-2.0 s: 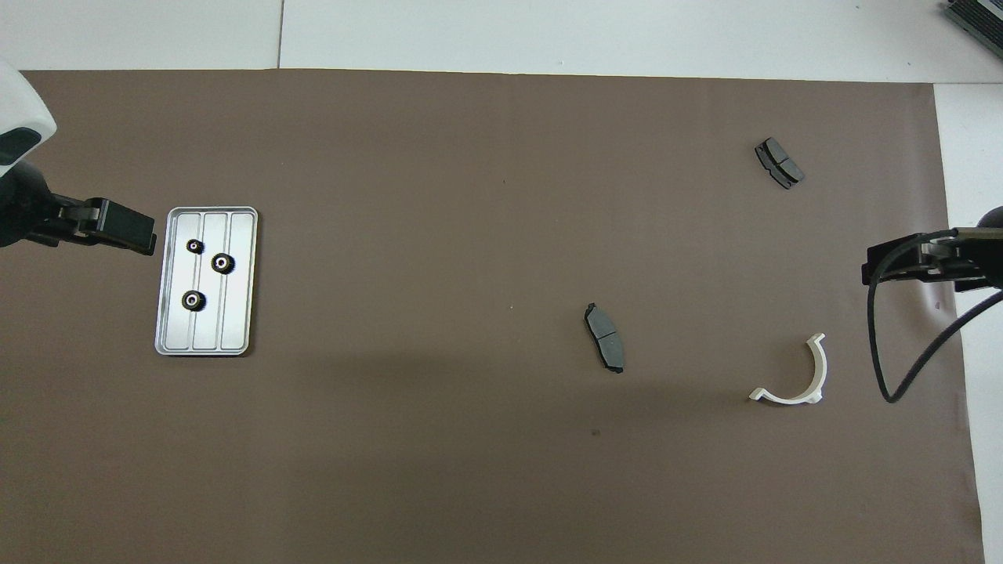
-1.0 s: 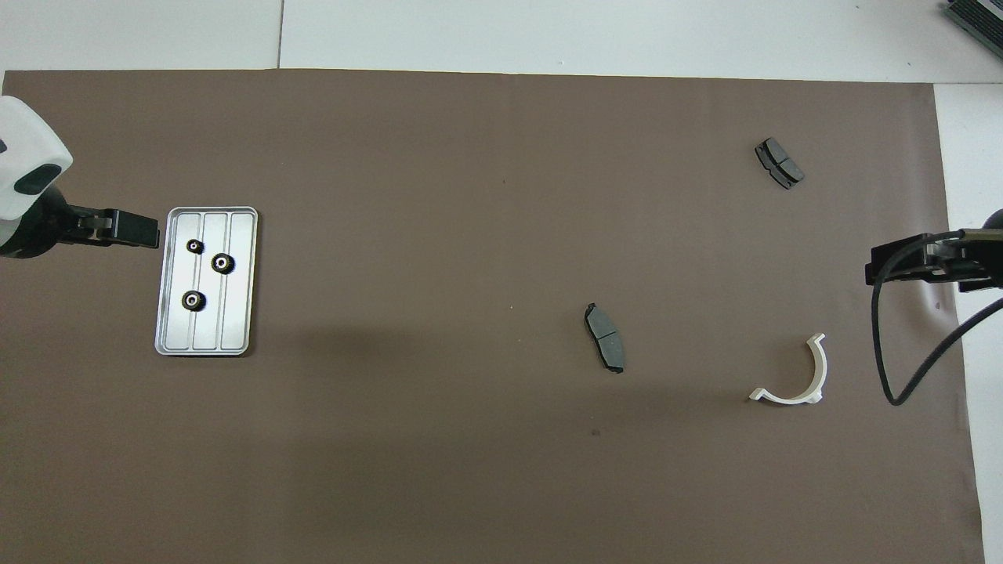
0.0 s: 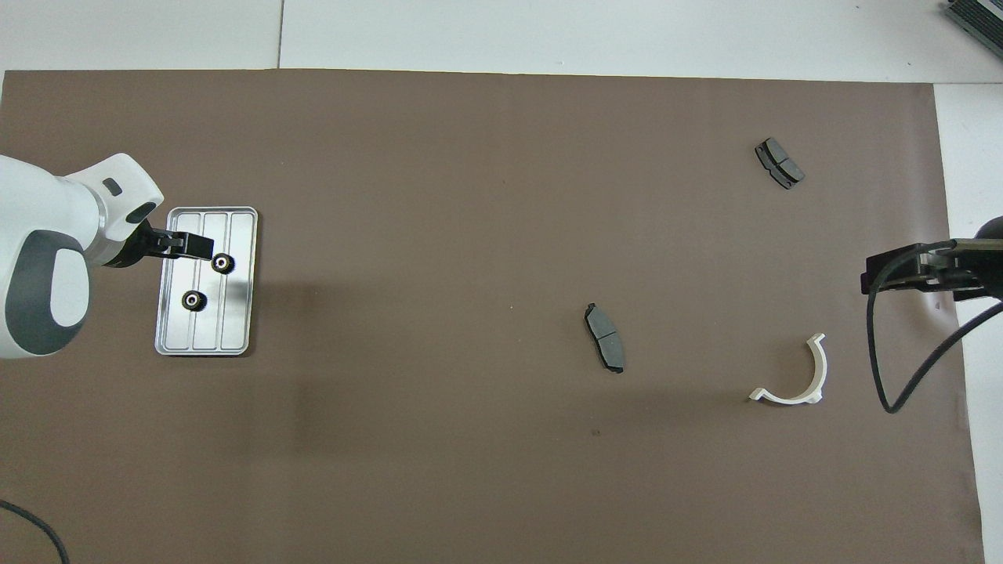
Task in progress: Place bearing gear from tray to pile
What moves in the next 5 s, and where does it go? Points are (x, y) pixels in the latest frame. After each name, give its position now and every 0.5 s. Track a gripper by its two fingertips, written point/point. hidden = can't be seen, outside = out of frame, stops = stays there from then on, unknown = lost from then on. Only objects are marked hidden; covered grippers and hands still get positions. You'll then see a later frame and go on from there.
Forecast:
black bearing gear: (193, 301) (193, 301) (193, 301) (193, 301) (193, 301) (193, 301) (193, 301) (199, 298) (236, 279) (325, 287) hidden
robot's left gripper: (203, 250)/(141, 246) (205, 265)/(148, 262) (216, 283)/(163, 279) (212, 285)/(174, 282) (205, 292)/(166, 289) (207, 295)/(170, 292) (204, 295)/(178, 293) (202, 294)/(181, 293) (222, 267)/(200, 265) (337, 276)/(315, 278) (429, 299)/(407, 303)

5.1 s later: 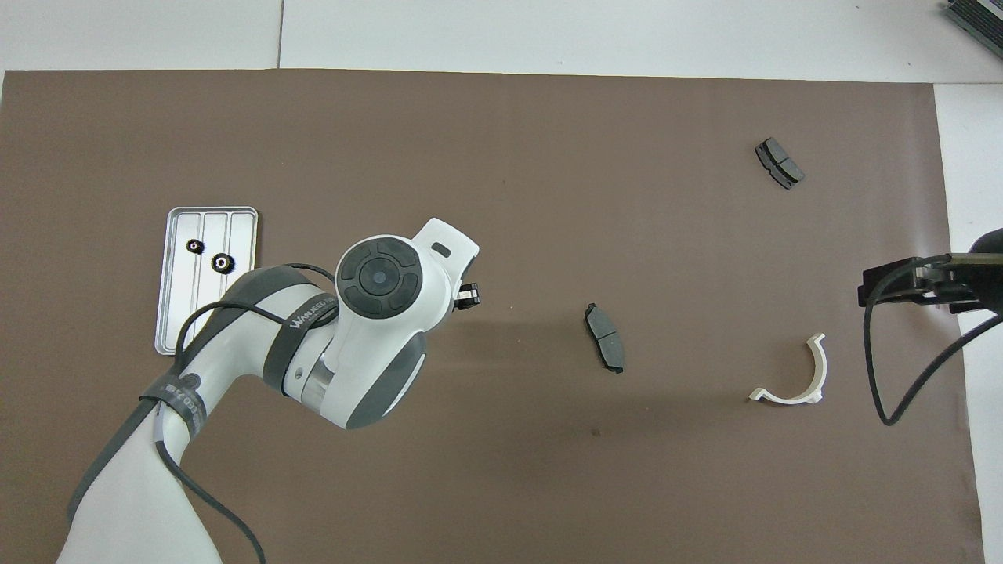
robot's left gripper: (448, 302)/(426, 307) (467, 307)/(446, 312) (471, 307)/(450, 311) (479, 302)/(446, 309) (411, 264)/(372, 271) (255, 231)/(214, 232) (233, 231)/(195, 231) (226, 249)/(192, 250) (235, 255)/(202, 257) stops
robot's right gripper: (953, 301)/(866, 295) (951, 303)/(865, 297) (950, 304)/(864, 299) (949, 307)/(864, 301) (941, 296)/(857, 290) (842, 283)/(762, 283) (695, 280)/(624, 279) (566, 297)/(503, 295) (503, 314)/(445, 315) stops

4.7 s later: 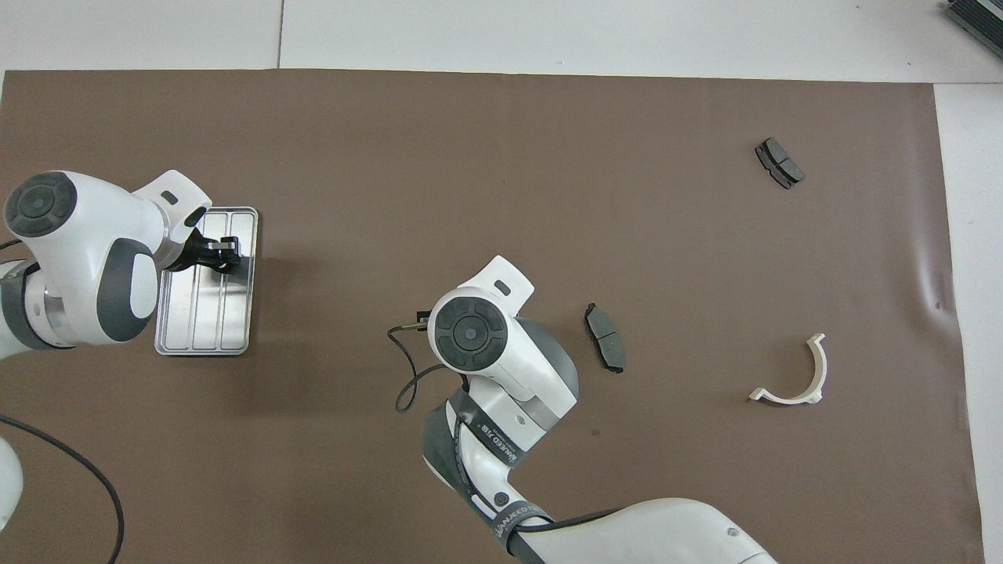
black bearing gear: (223, 263) (220, 256) (224, 247) (272, 229) (340, 237) (382, 238) (427, 252) (460, 274) (470, 283) stops
robot's left gripper: (232, 255)/(206, 257) (230, 255)/(209, 256) (228, 234)/(207, 236) (286, 218)/(263, 221) (349, 227)/(327, 232) (392, 225)/(371, 231) (437, 243)/(416, 248) (467, 266)/(446, 269) (479, 269)/(444, 274) (417, 231)/(374, 238) (282, 205)/(239, 209)
robot's right gripper: (498, 312)/(443, 315) (500, 316)/(447, 320) (494, 317)/(453, 320) (490, 316)/(458, 319) (484, 315)/(464, 317) (487, 311)/(467, 313) (540, 283)/(518, 284) (630, 241)/(607, 243) (723, 221)/(701, 223) (773, 229)/(753, 232) (762, 236)/(740, 239)

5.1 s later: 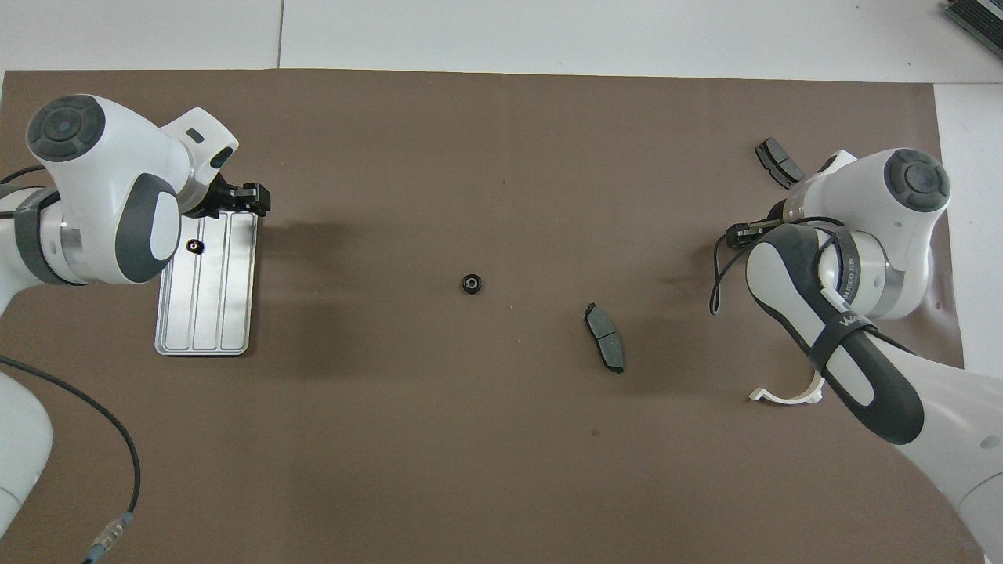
small black bearing gear: (194, 246) (194, 246) (194, 246) (194, 246) (194, 246) (194, 246) (194, 244) (193, 234) (213, 224) (307, 229) (364, 238)
robot's left gripper: (259, 207)/(216, 209) (211, 224)/(170, 222) (212, 245)/(173, 243) (208, 248)/(180, 247) (206, 244)/(178, 243) (204, 244)/(181, 243) (201, 244)/(184, 243) (200, 244)/(185, 243) (221, 218)/(206, 218) (331, 228)/(317, 230) (366, 233)/(352, 236)
robot's right gripper: (767, 236)/(735, 239) (773, 226)/(721, 232) (699, 229)/(642, 230) (594, 266)/(534, 265) (522, 290)/(465, 290) (506, 275)/(451, 279) (506, 278)/(455, 282) (496, 279)/(455, 283) (491, 279)/(457, 282) (484, 278)/(465, 280) (490, 274)/(470, 275)

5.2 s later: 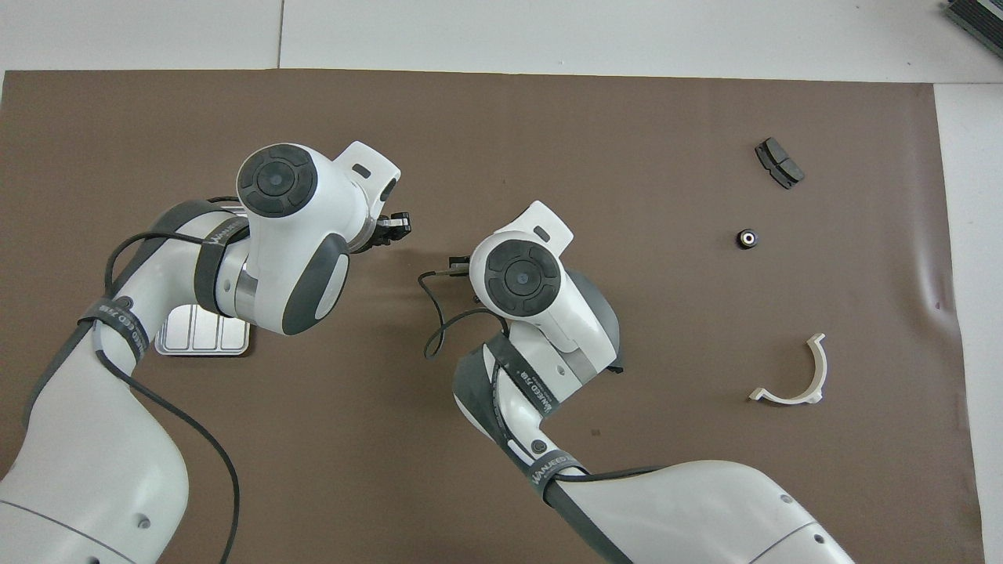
small black bearing gear: (381, 240) hidden hidden (465, 284) (465, 284) (465, 284) (465, 284) (465, 284) hidden hidden hidden
robot's left gripper: (384, 235)/(370, 238) (426, 255)/(411, 257) (461, 273)/(443, 275) (457, 262)/(425, 266) (311, 228)/(274, 229) (173, 230)/(122, 226) (131, 221)/(51, 214) (102, 233)/(14, 225) stops
robot's right gripper: (508, 260)/(487, 261) (595, 232)/(573, 232) (681, 241)/(660, 242) (742, 274)/(721, 278) (754, 298)/(733, 302) (772, 295)/(718, 305) (748, 270)/(690, 277) (669, 262)/(607, 263) (578, 264)/(516, 261) (510, 280)/(453, 279) (499, 278)/(444, 278)

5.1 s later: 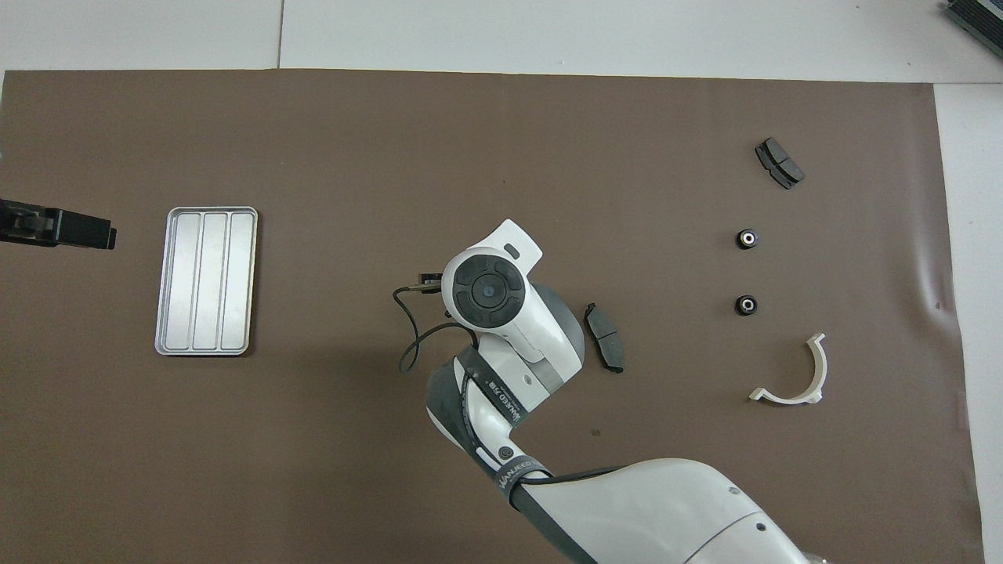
robot's right gripper: (498, 279)/(444, 280) (489, 281)/(447, 283) (486, 277)/(447, 278) (486, 280)/(451, 281) (486, 281)/(451, 283) (488, 284)/(454, 287) (480, 285)/(464, 287) (478, 287)/(464, 288) (509, 257)/(494, 257) (613, 219)/(597, 217) (696, 239)/(681, 238)

